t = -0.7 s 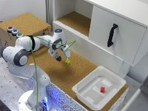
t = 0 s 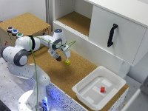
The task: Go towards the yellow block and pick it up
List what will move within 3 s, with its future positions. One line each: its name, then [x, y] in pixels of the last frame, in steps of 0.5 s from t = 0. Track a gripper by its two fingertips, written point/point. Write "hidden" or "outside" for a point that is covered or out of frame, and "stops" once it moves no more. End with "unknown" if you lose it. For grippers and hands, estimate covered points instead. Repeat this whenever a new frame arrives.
gripper: [67, 57]/[63, 52] [67, 57]/[63, 52] [67, 57]/[63, 52] [71, 58]/[65, 55] [71, 60]/[65, 57] [72, 61]/[65, 58] [72, 61]/[65, 59]

